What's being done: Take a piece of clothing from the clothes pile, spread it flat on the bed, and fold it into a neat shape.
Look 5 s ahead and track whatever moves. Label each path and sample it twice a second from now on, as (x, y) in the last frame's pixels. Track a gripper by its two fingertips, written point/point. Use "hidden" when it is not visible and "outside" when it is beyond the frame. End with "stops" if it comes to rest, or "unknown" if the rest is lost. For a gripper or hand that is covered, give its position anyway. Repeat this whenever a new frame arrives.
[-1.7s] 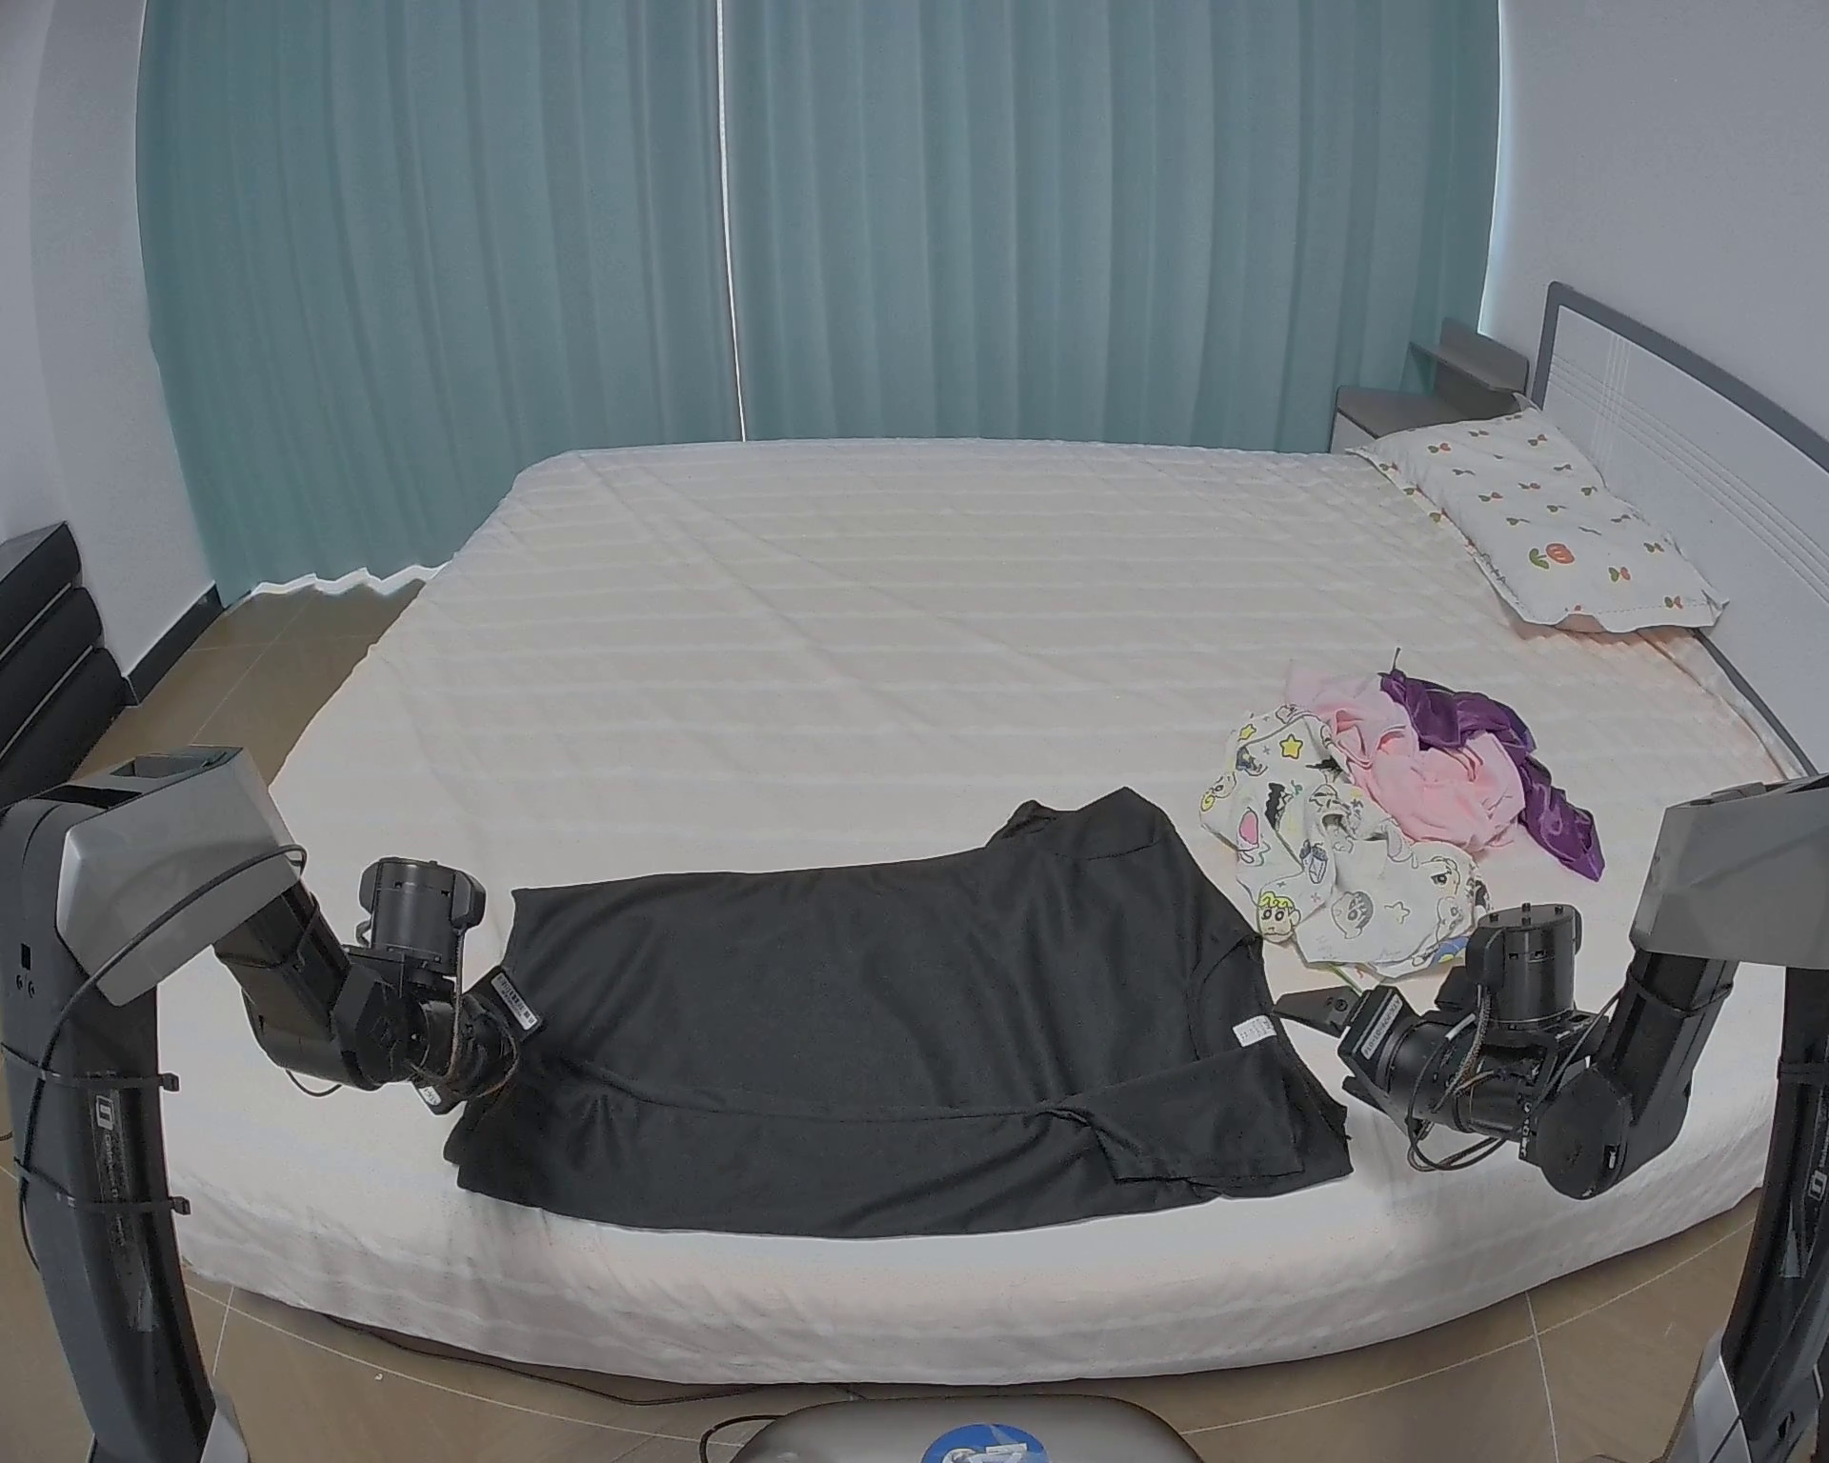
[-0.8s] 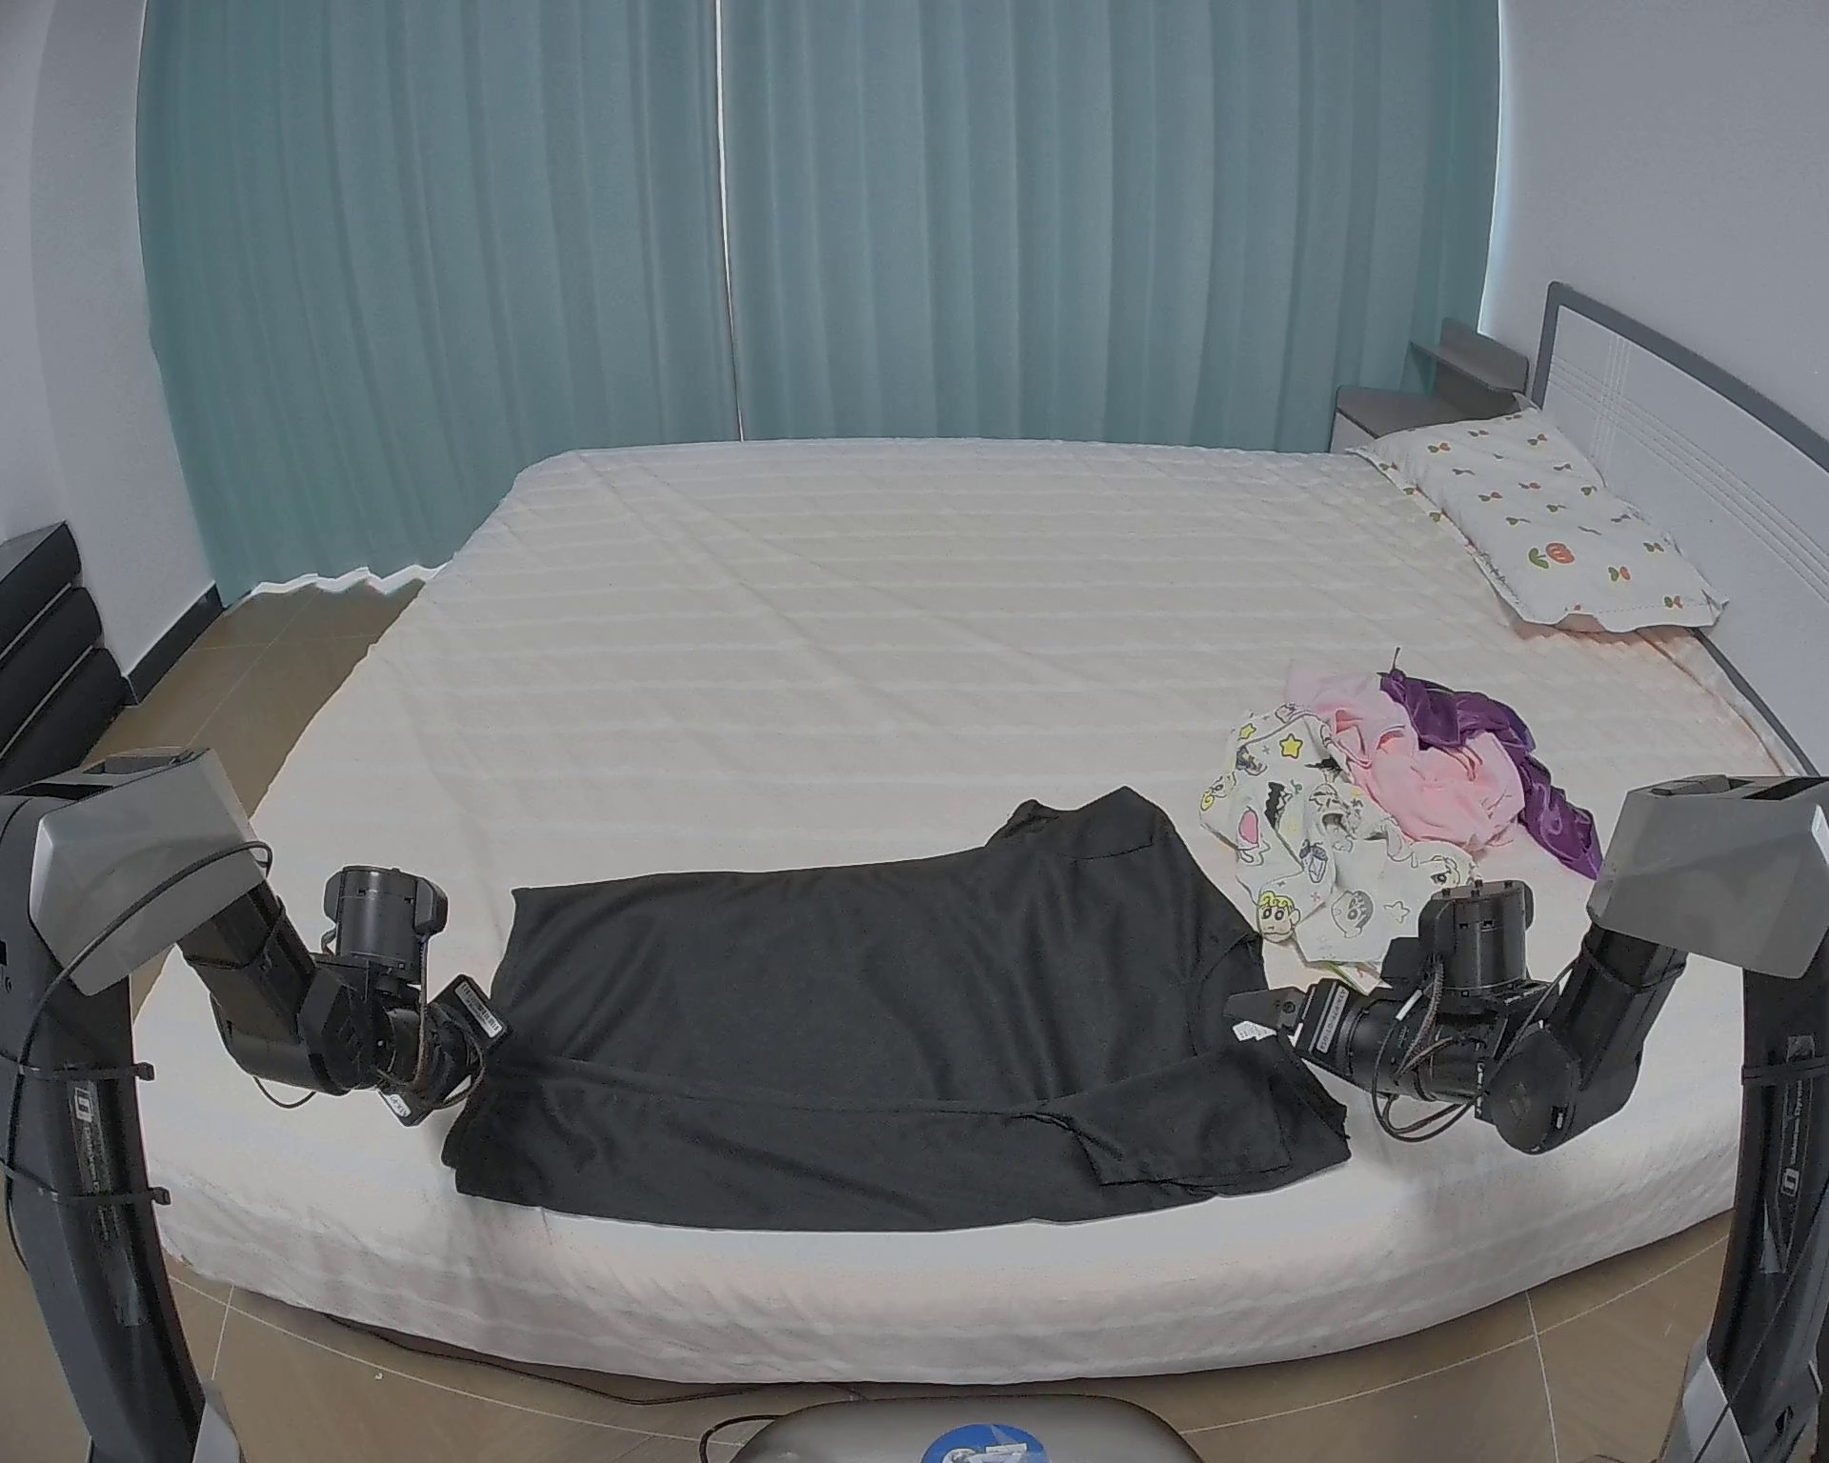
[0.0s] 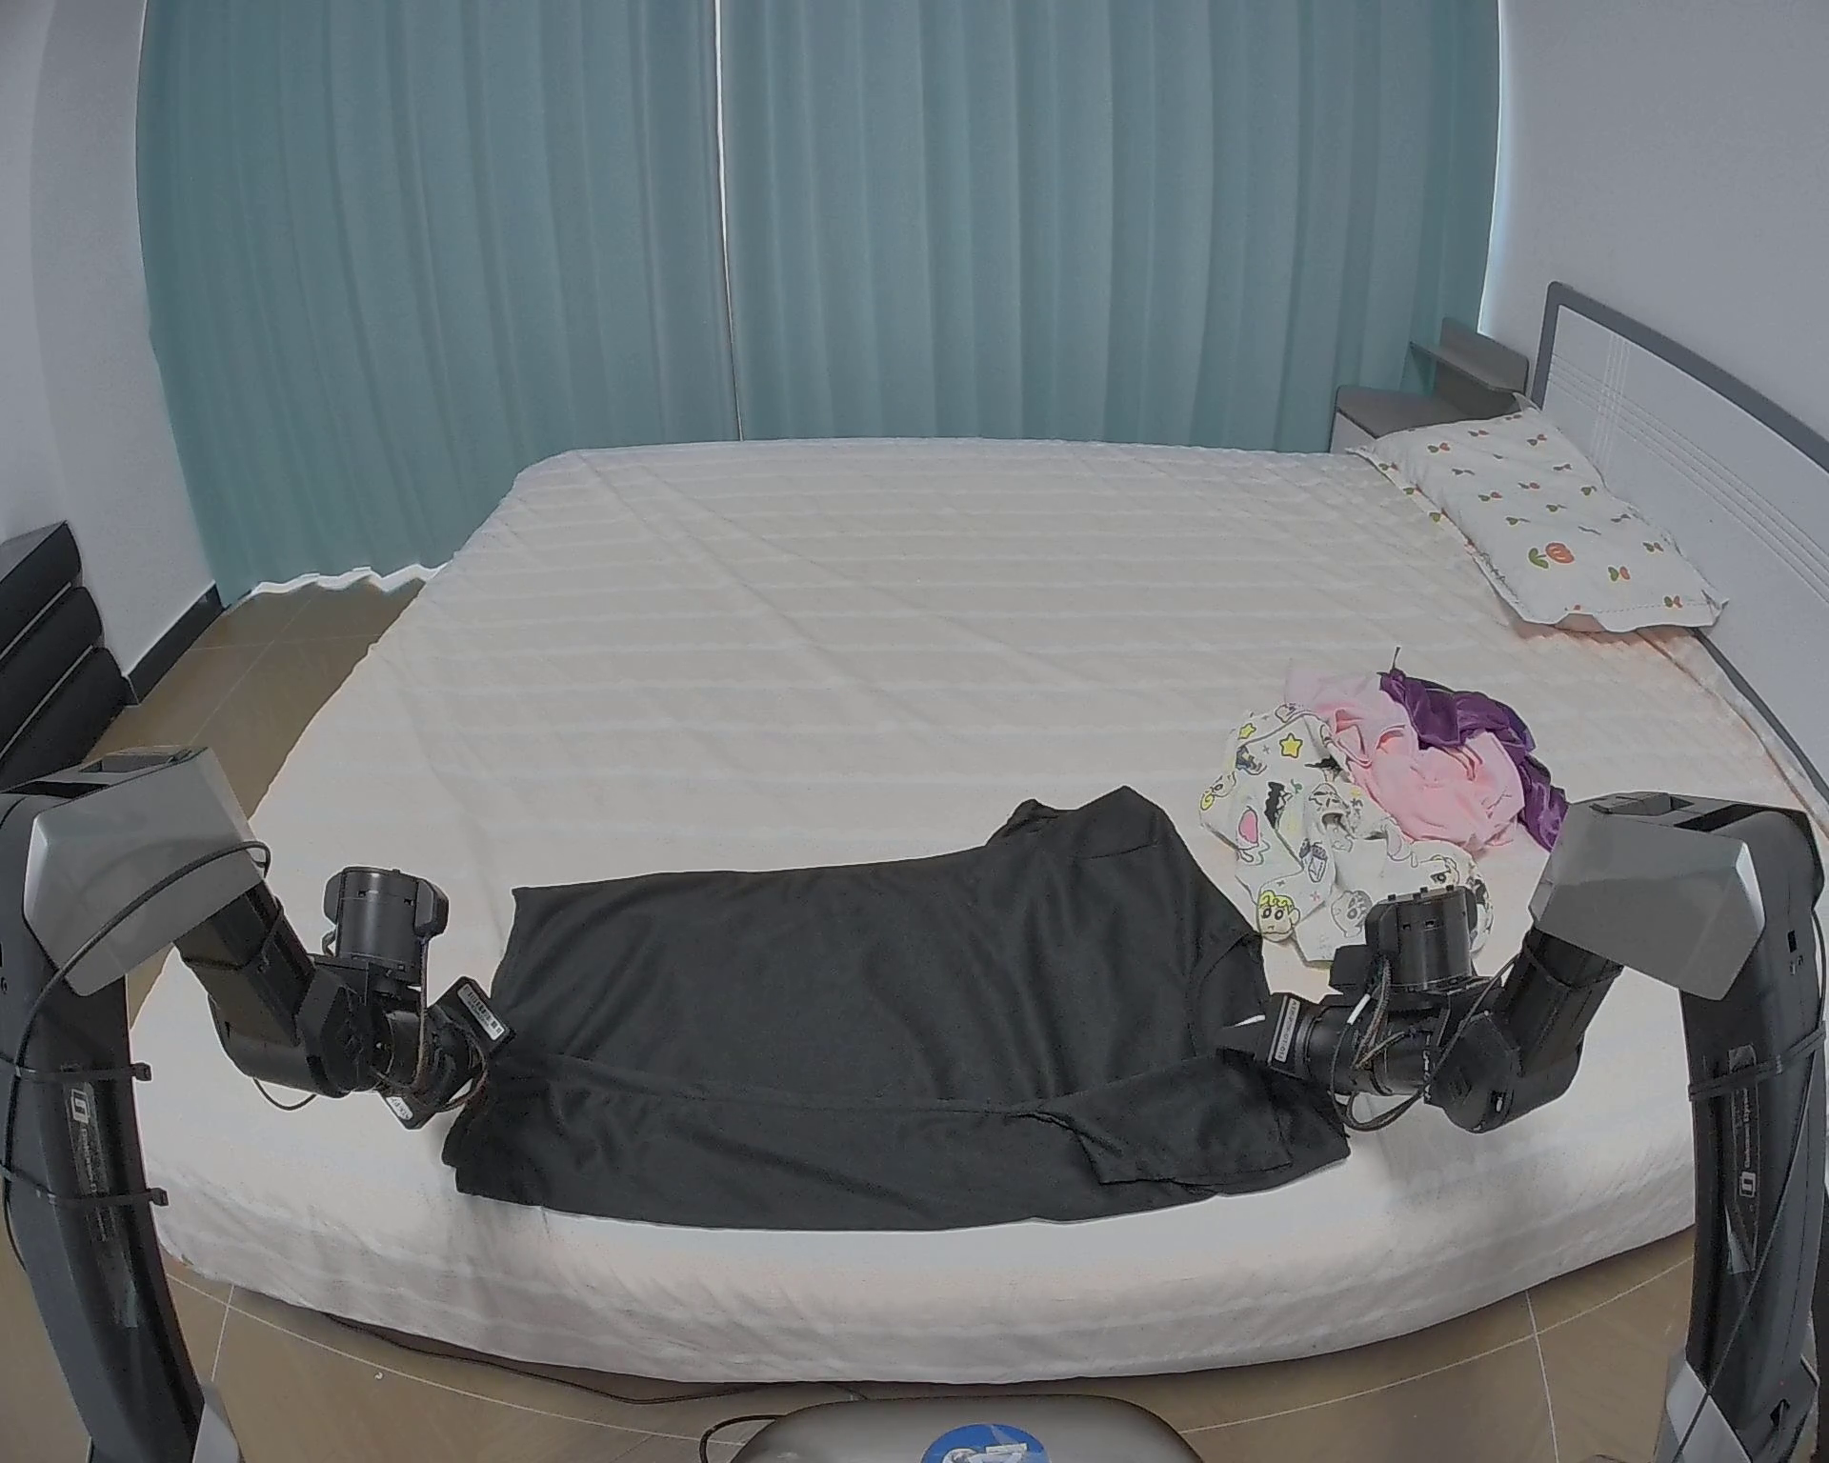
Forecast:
robot's left gripper: (482, 1060)/(487, 1055) (483, 1061)/(487, 1056) (483, 1060)/(488, 1056) (470, 1034)/(475, 1030) (447, 1017)/(452, 1012) (429, 1017)/(434, 1012) (463, 1036)/(467, 1032) (488, 1046)/(493, 1041) (452, 1099)/(529, 1019) (431, 1091)/(505, 1006) (425, 1089)/(498, 1003)
robot's right gripper: (1230, 1030)/(1244, 1035) (1262, 982)/(1266, 984) (1268, 985)/(1273, 988) (1273, 983)/(1277, 985) (1321, 959)/(1325, 962) (1346, 962)/(1350, 964) (1308, 969)/(1311, 970) (1279, 993)/(1286, 997) (1266, 957)/(1324, 1007) (1283, 949)/(1333, 1013) (1286, 950)/(1336, 1013)

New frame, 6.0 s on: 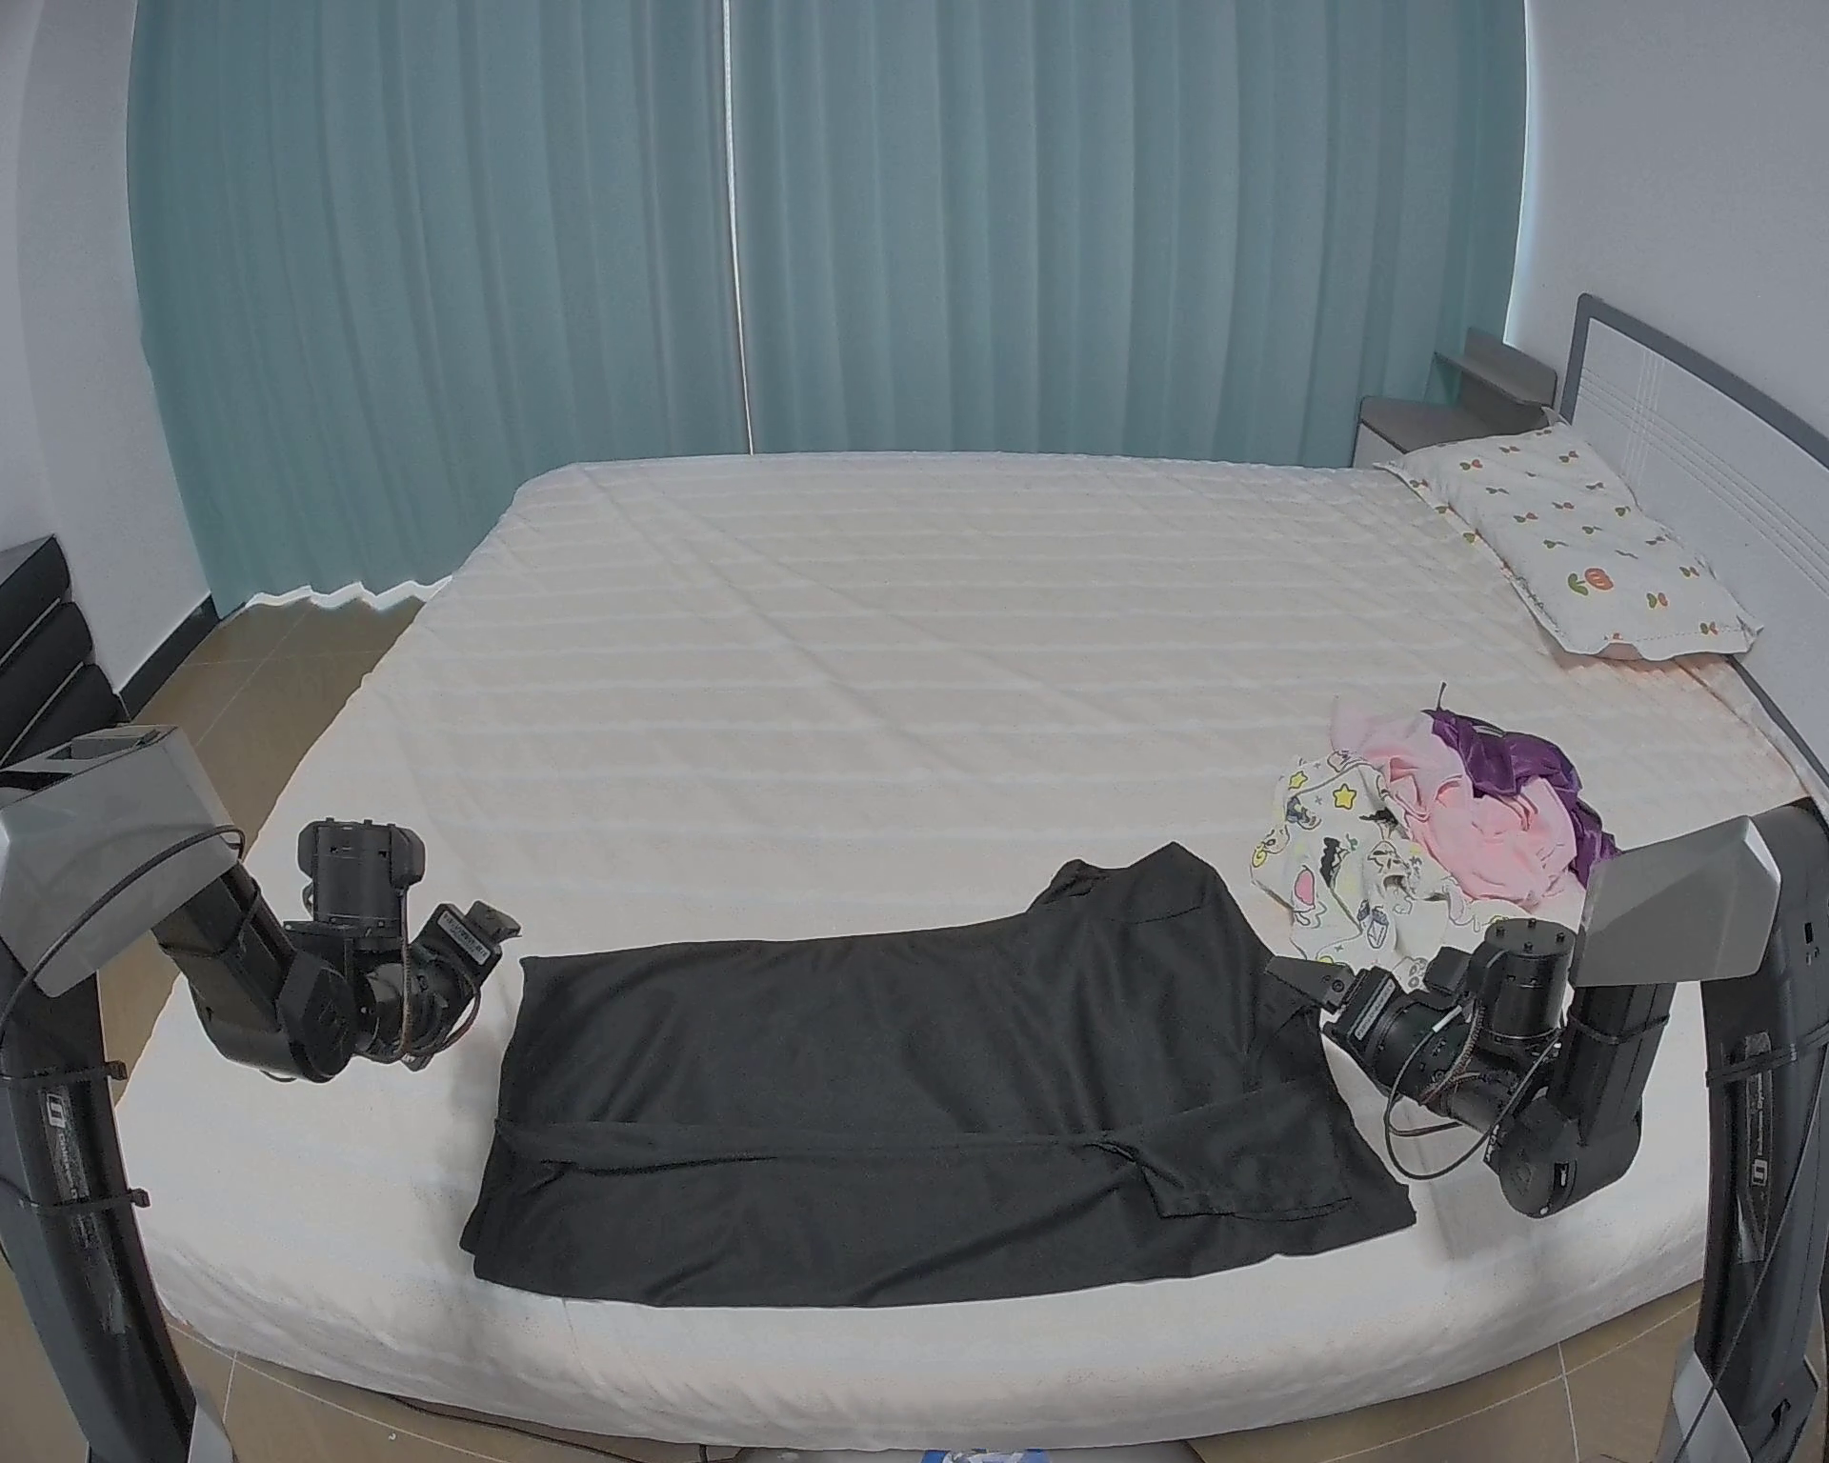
robot's left gripper: (452, 1015)/(519, 921) (505, 971)/(580, 895) (506, 981)/(588, 919) (532, 974)/(573, 943) (544, 945)/(548, 941) (535, 935)/(539, 930) (534, 944)/(537, 939) (533, 944)/(537, 939) (525, 908)/(528, 904) (496, 896)/(499, 891) (487, 883)/(490, 878)
robot's right gripper: (1277, 958)/(1328, 1020) (1269, 961)/(1322, 1021) (1258, 971)/(1313, 1030) (1246, 982)/(1304, 1036) (1229, 942)/(1297, 997) (1201, 836)/(1287, 870) (1158, 846)/(1246, 874) (1173, 868)/(1207, 881) (1217, 845)/(1222, 848) (1221, 812)/(1225, 814) (1231, 816)/(1236, 818)

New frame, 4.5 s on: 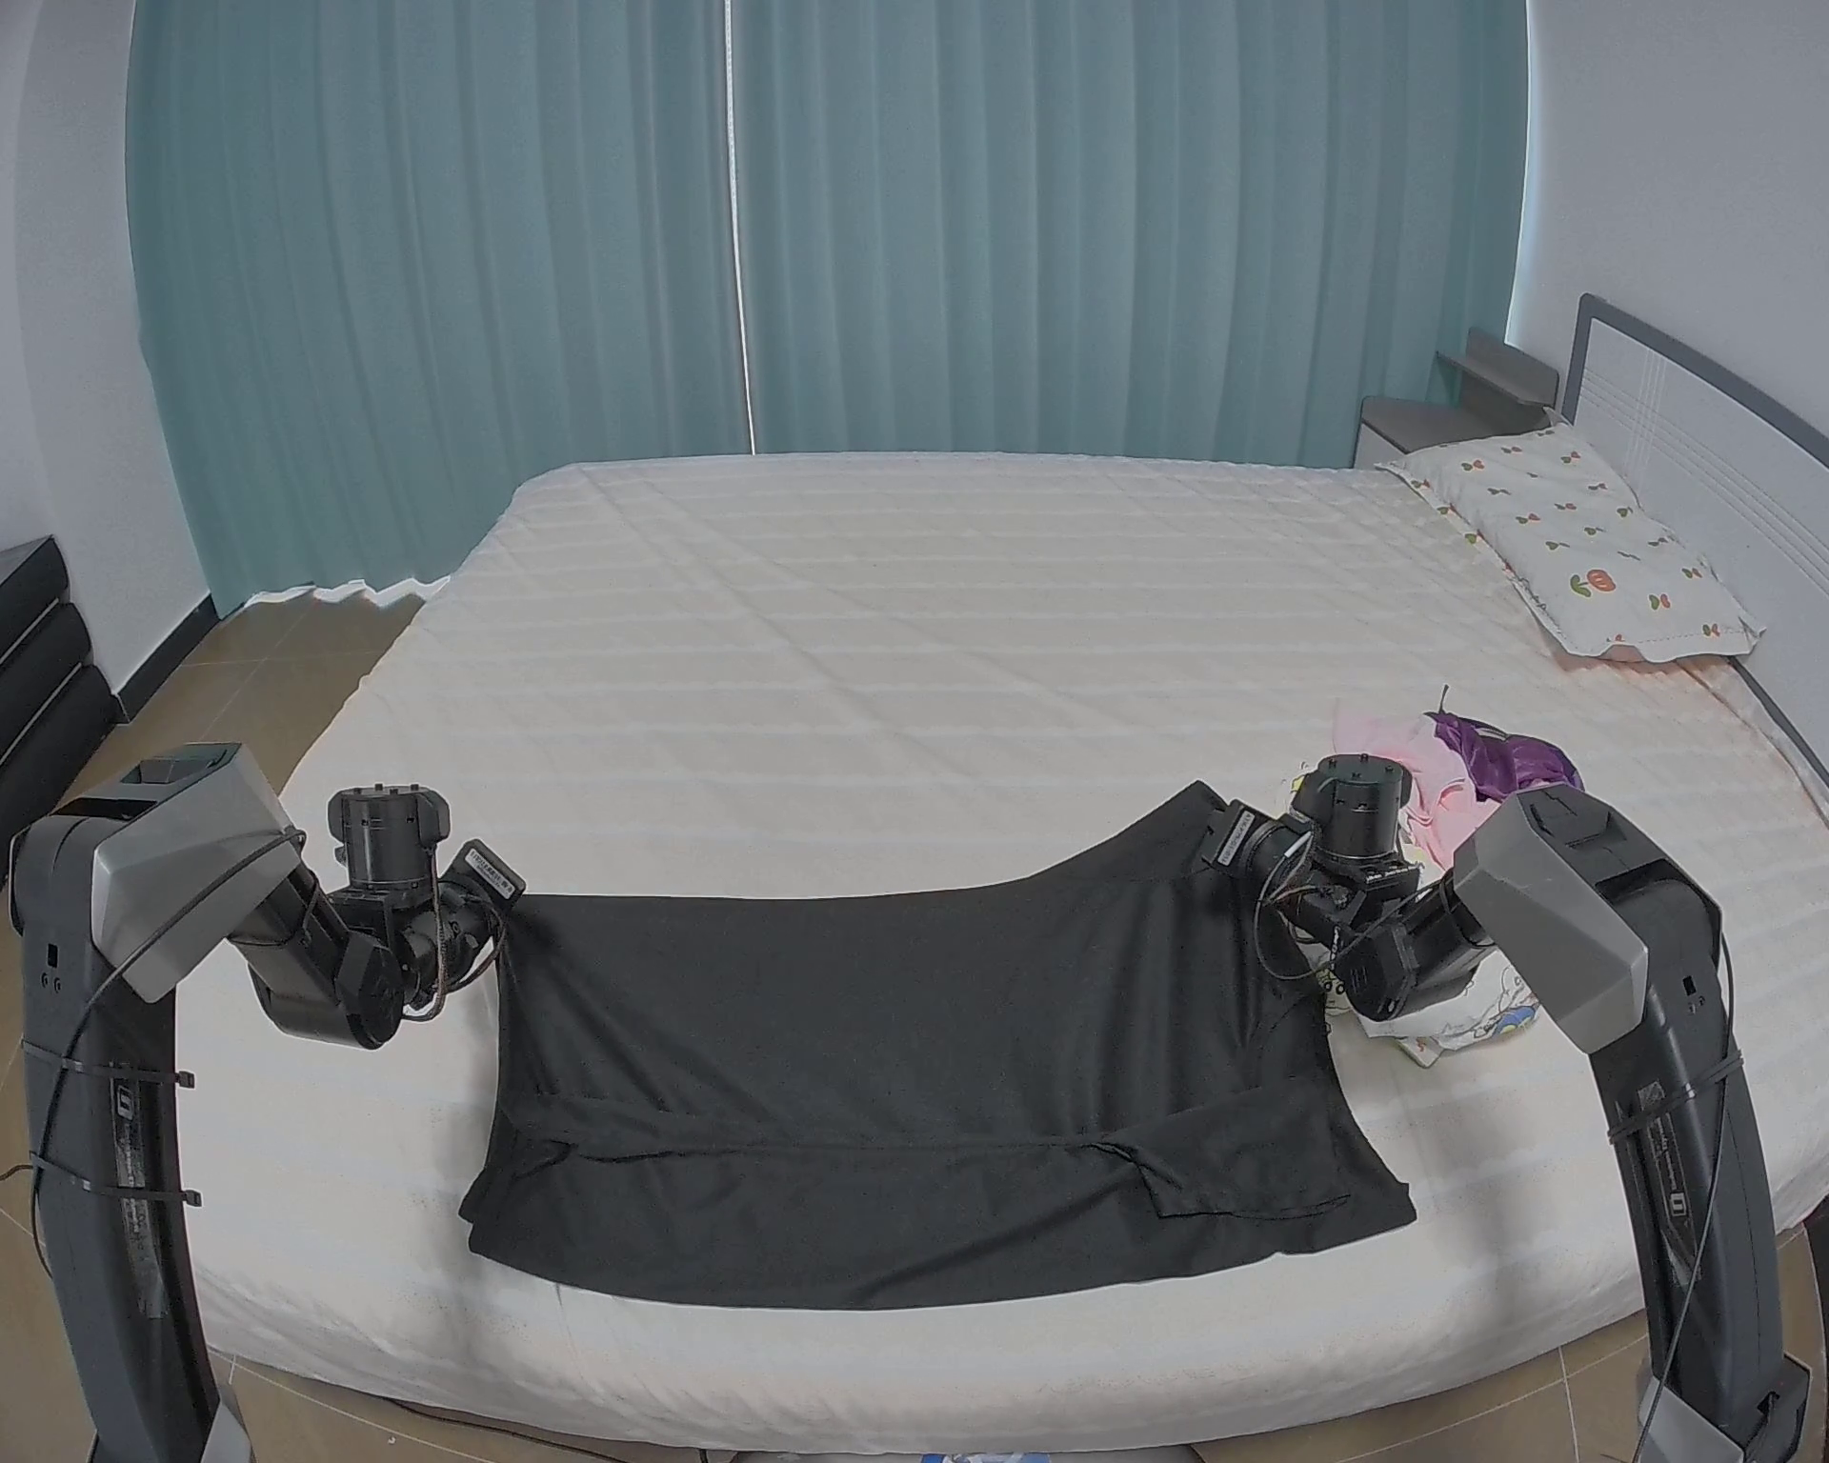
black T-shirt: (943, 1077) (941, 1072) (939, 1074) (935, 1098) (931, 1134) (929, 1149) stops
robot's left gripper: (496, 896)/(499, 891) (487, 883)/(490, 878) (475, 884)/(479, 879) (468, 937)/(473, 933) (481, 1038)/(486, 1035) (450, 1105)/(537, 1061) (419, 1046)/(496, 966) (488, 1047)/(553, 952) (490, 1066)/(556, 973) stops
robot's right gripper: (1221, 812)/(1225, 814) (1231, 816)/(1236, 818) (1246, 825)/(1251, 827) (1269, 914)/(1274, 915) (1276, 1040)/(1281, 1041) (1245, 1061)/(1328, 1066) (1259, 1000)/(1344, 1024) (1212, 1001)/(1298, 1028) (1223, 1045)/(1261, 1056) (1254, 1033)/(1258, 1034) (1215, 1069)/(1298, 1084)

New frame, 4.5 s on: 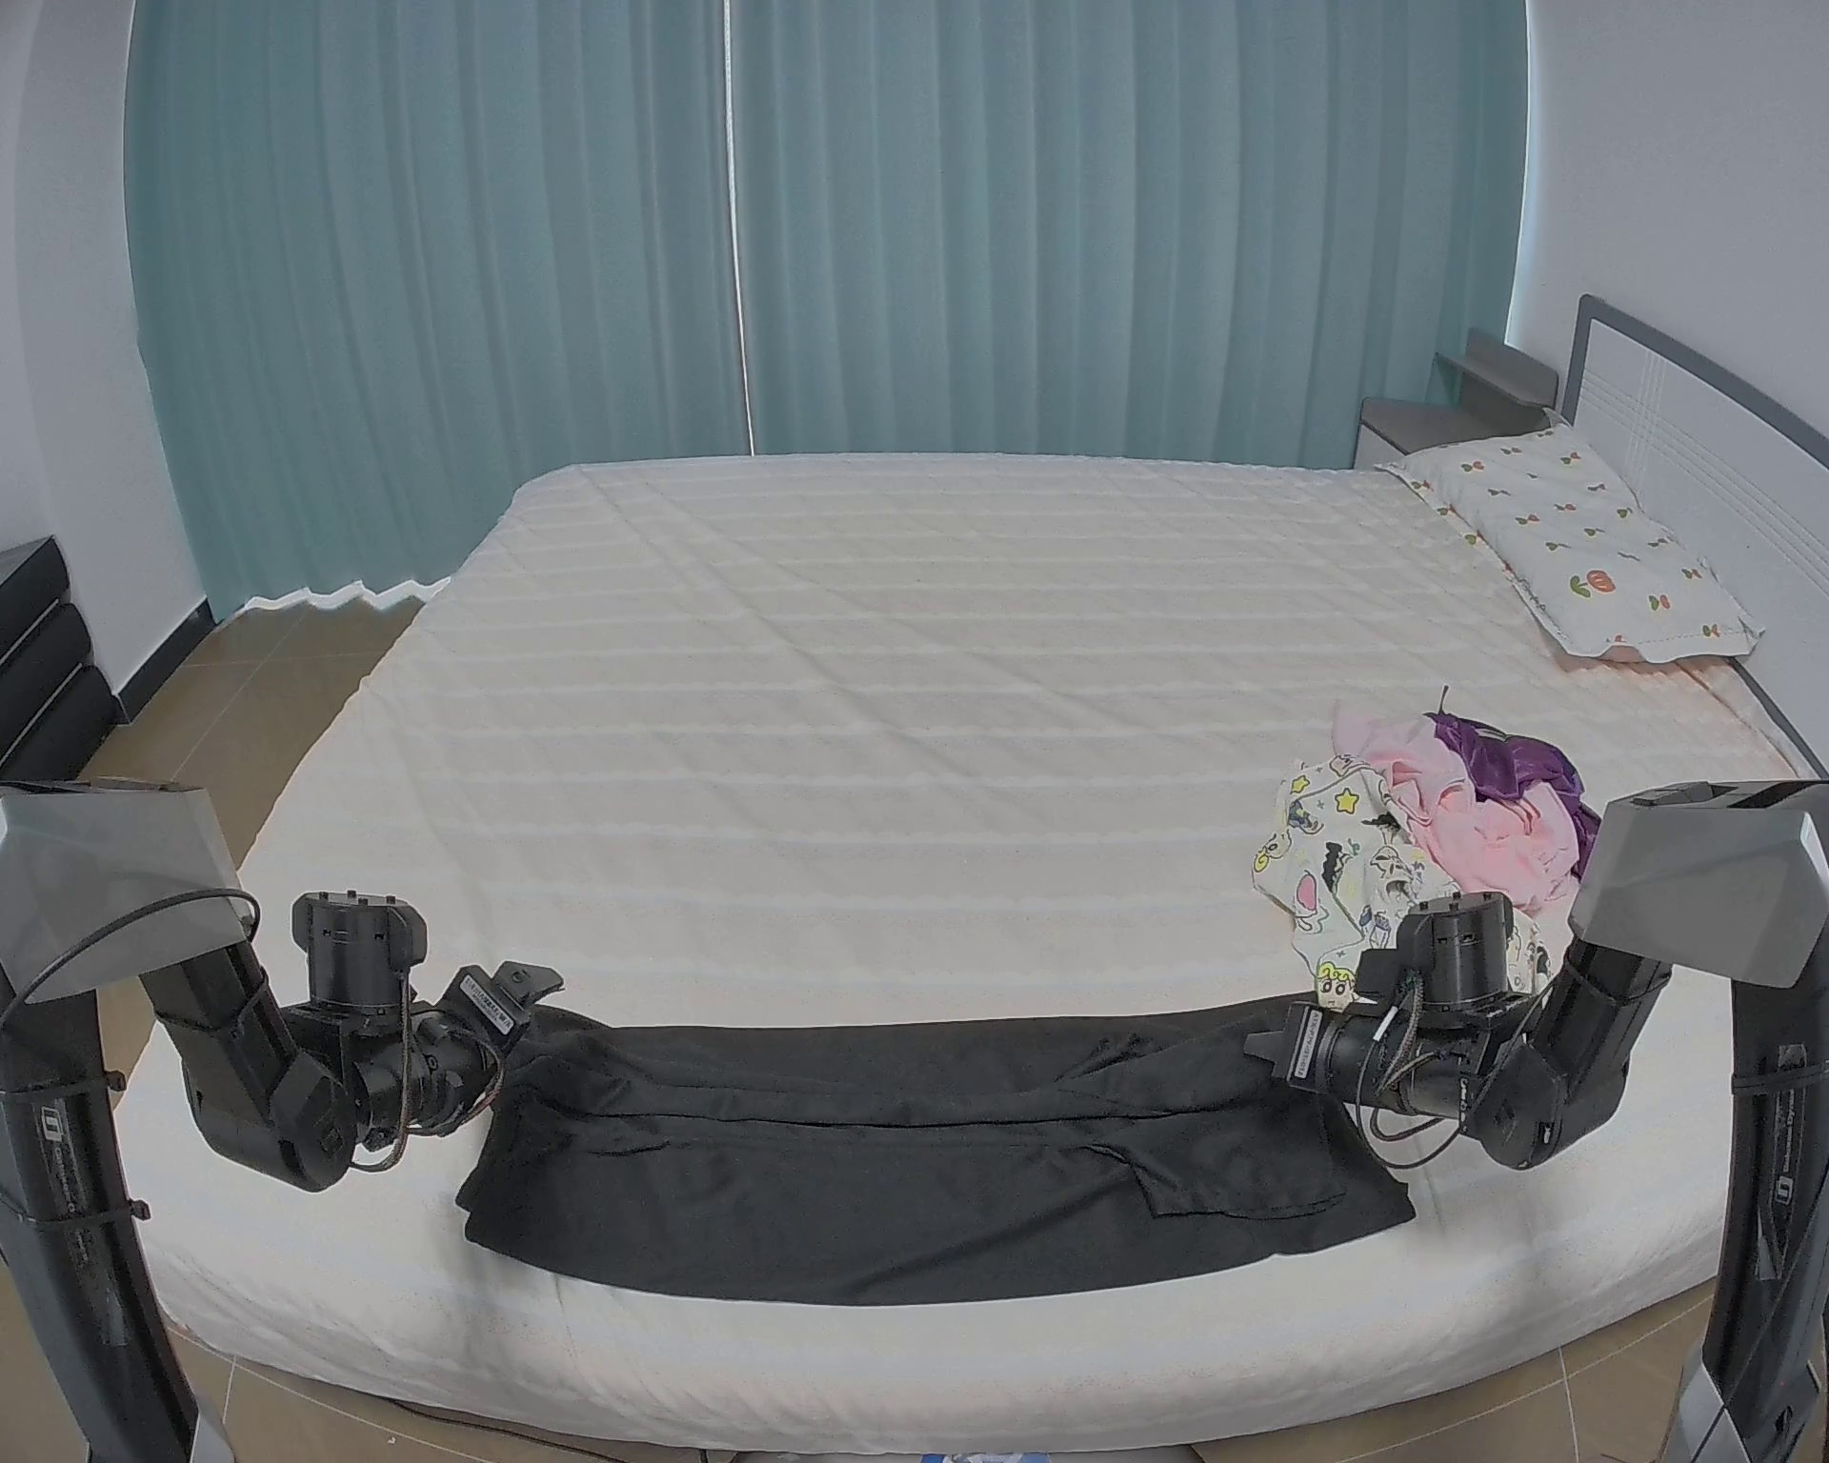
robot's right gripper: (1254, 1033)/(1258, 1034) (1215, 1069)/(1298, 1084) (1210, 966)/(1297, 996) (1117, 987)/(1217, 1002) (1077, 1016)/(1181, 1012) (1117, 1014)/(1123, 1013) (1088, 961)/(1094, 960) (1035, 976)/(1131, 971) (1161, 964)/(1256, 1001) (1179, 1018)/(1255, 1049) (1230, 1010)/(1235, 1014)

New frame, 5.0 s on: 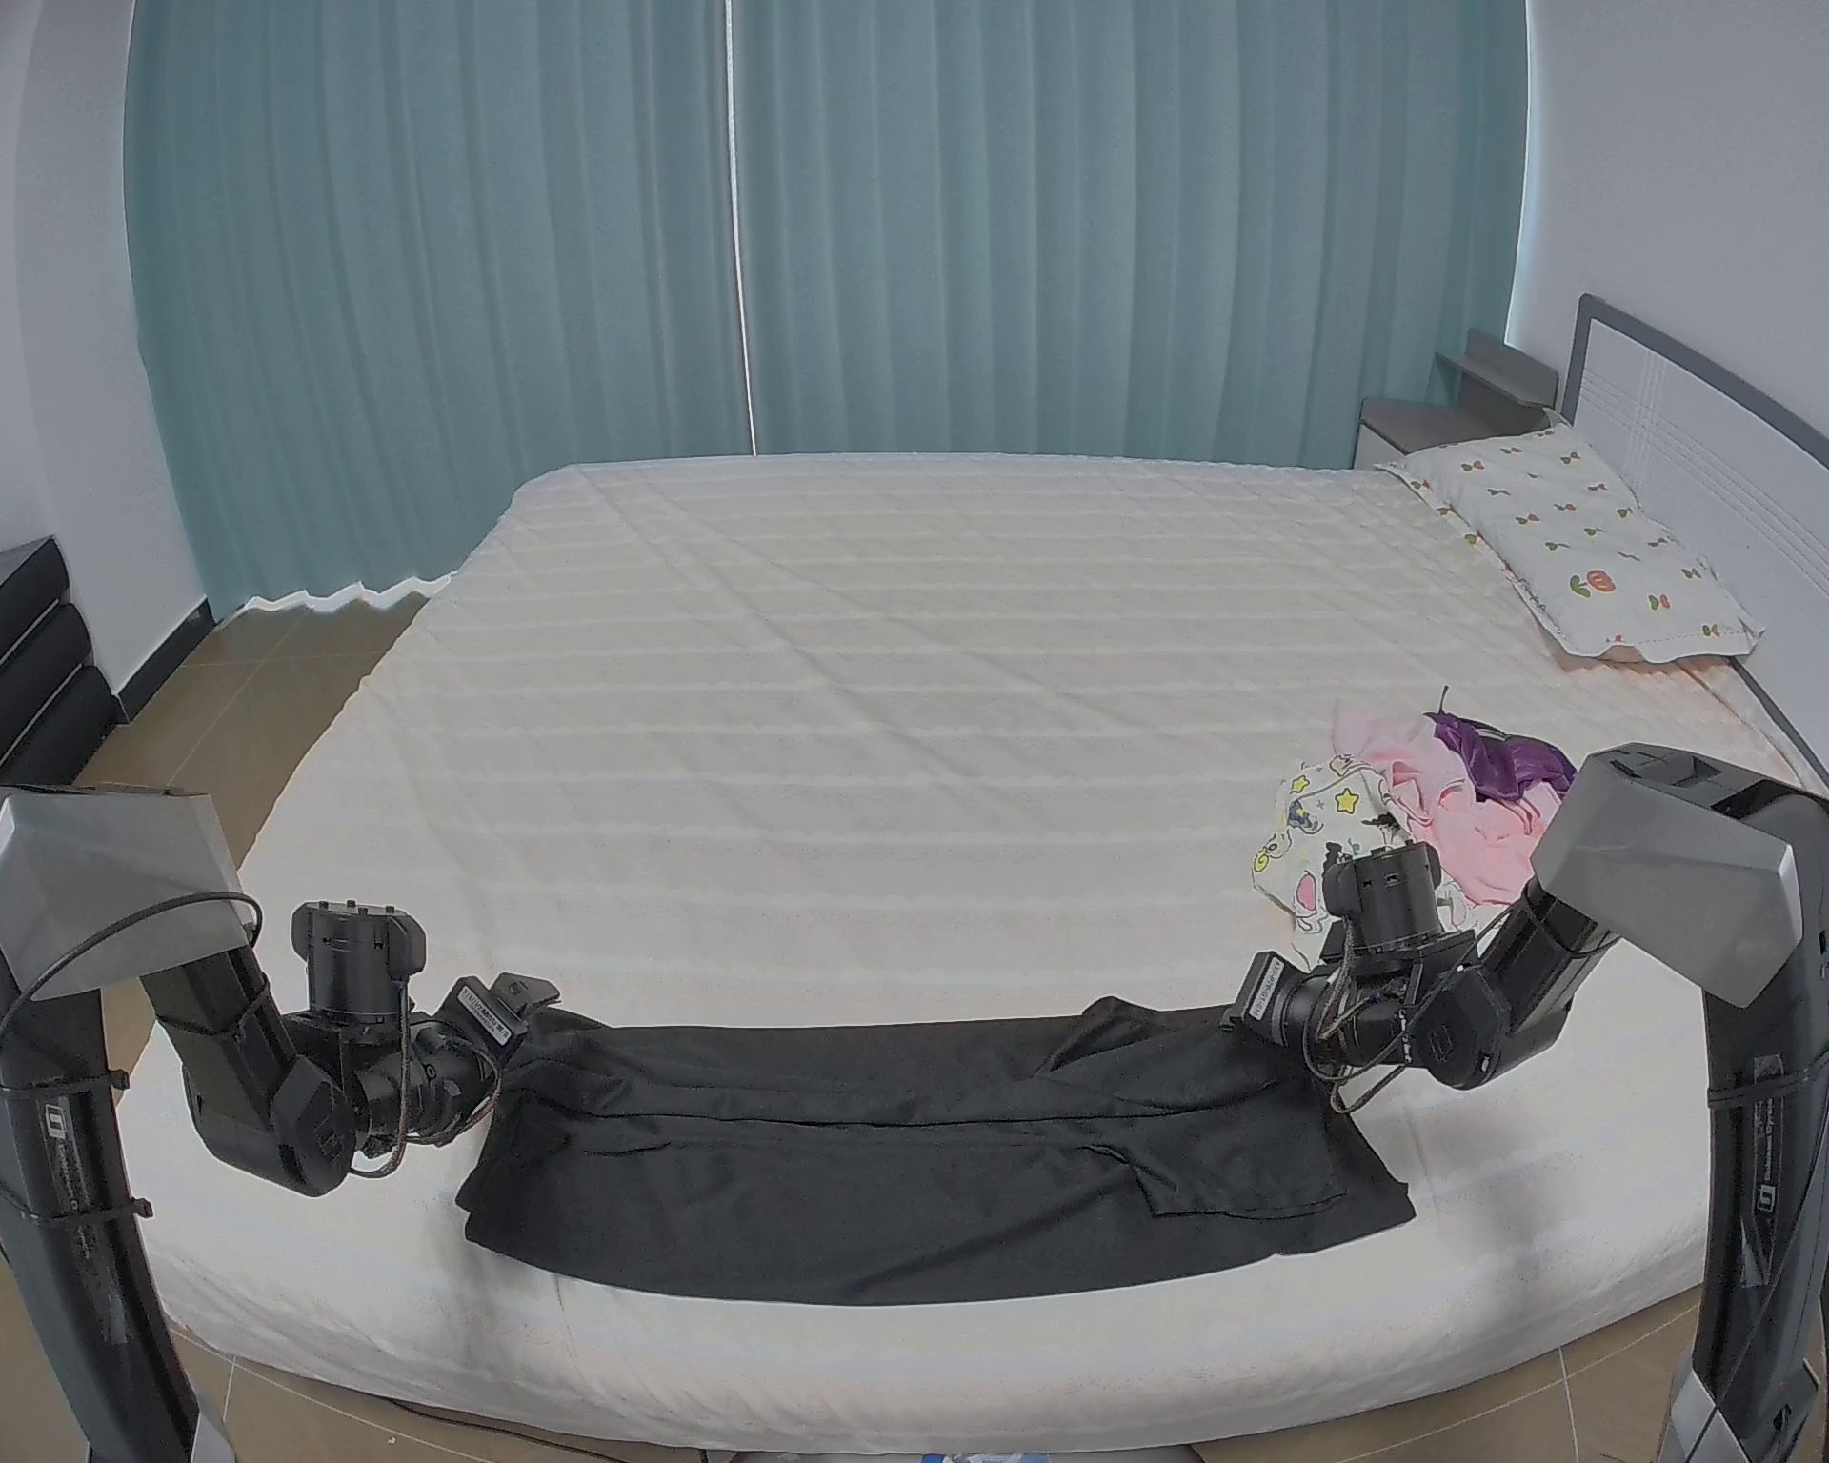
robot's left gripper: (487, 1084)/(553, 992) (487, 1085)/(553, 992) (487, 1087)/(553, 995) (487, 1088)/(553, 996) (488, 1090)/(554, 998) (488, 1091)/(554, 1000) (488, 1093)/(555, 1001) (488, 1092)/(555, 1001) (487, 1092)/(554, 1000) (485, 1073)/(551, 981) (453, 1056)/(539, 983)
robot's right gripper: (1230, 1010)/(1235, 1014) (1205, 984)/(1258, 1007) (1203, 978)/(1287, 1026) (1190, 946)/(1267, 1009) (1225, 969)/(1229, 973) (1236, 962)/(1241, 966) (1176, 965)/(1250, 1028) (1231, 970)/(1235, 974) (1237, 953)/(1241, 956) (1216, 961)/(1296, 1013) (1232, 980)/(1312, 1038)

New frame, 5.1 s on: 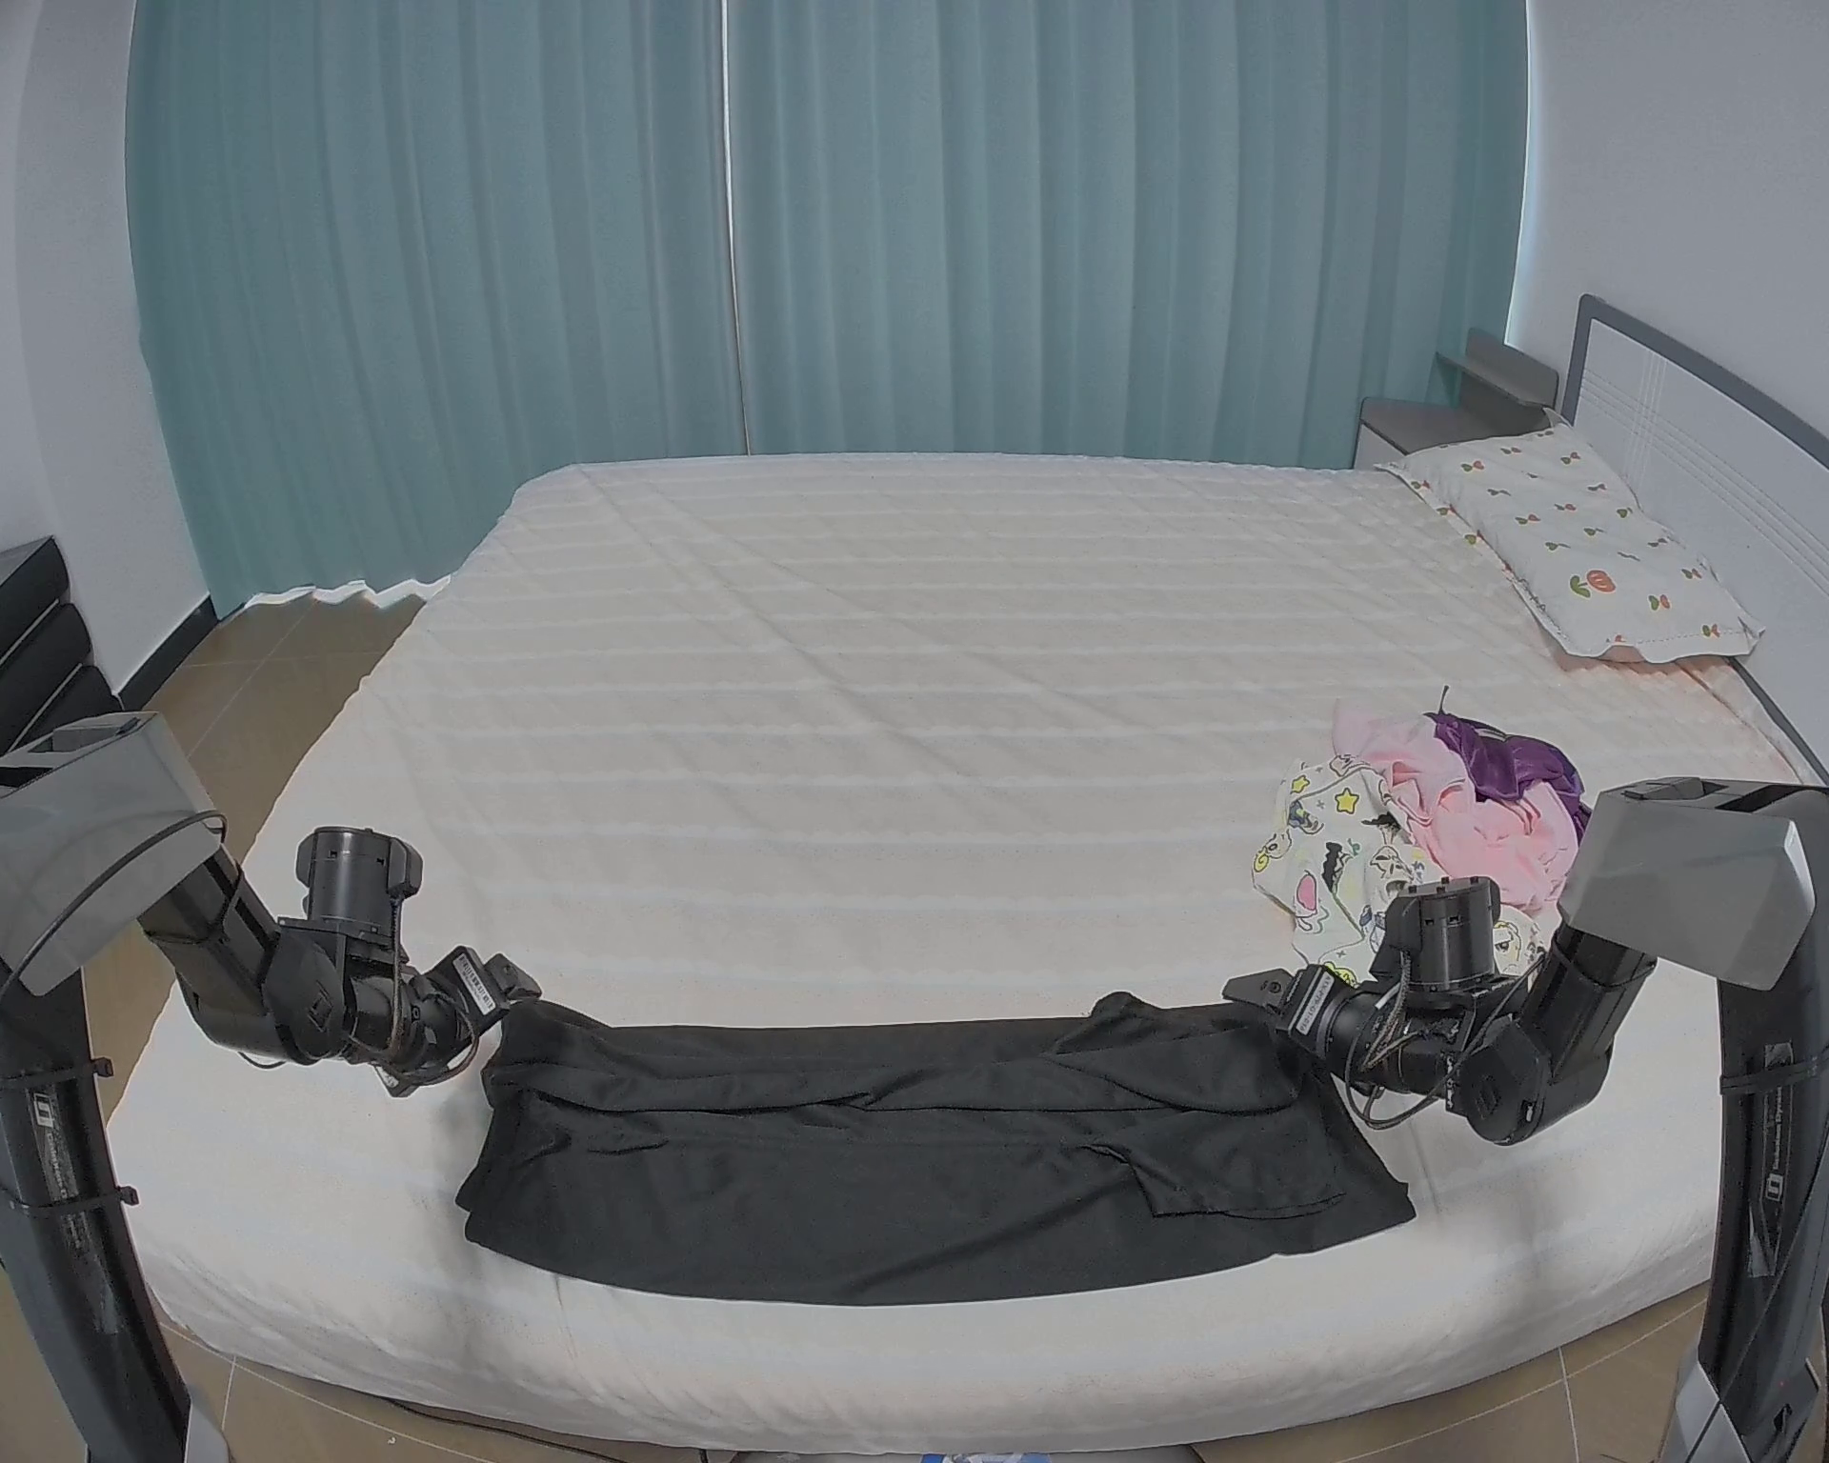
black T-shirt: (932, 1146) (932, 1146) (932, 1146) (930, 1146) (929, 1146) (929, 1146) (929, 1146) (928, 1134) (926, 1106) (926, 1083) (926, 1083)
robot's left gripper: (446, 1062)/(534, 992) (474, 1021)/(560, 954) (526, 1010)/(540, 1001) (513, 1007)/(518, 1003) (515, 1013)/(520, 1009) (515, 1013)/(519, 1009) (495, 1029)/(539, 992) (458, 1054)/(536, 972) (446, 1127)/(529, 1049) (457, 1164)/(552, 1103) (492, 1138)/(497, 1135)
robot's right gripper: (1233, 982)/(1312, 1041) (1236, 989)/(1313, 1050) (1238, 988)/(1316, 1050) (1274, 992)/(1349, 1055) (1250, 978)/(1325, 1040) (1291, 1016)/(1295, 1019) (1278, 986)/(1333, 1033) (1315, 1004)/(1388, 1069) (1330, 1037)/(1396, 1108) (1327, 1057)/(1394, 1128) (1306, 1100)/(1378, 1166)

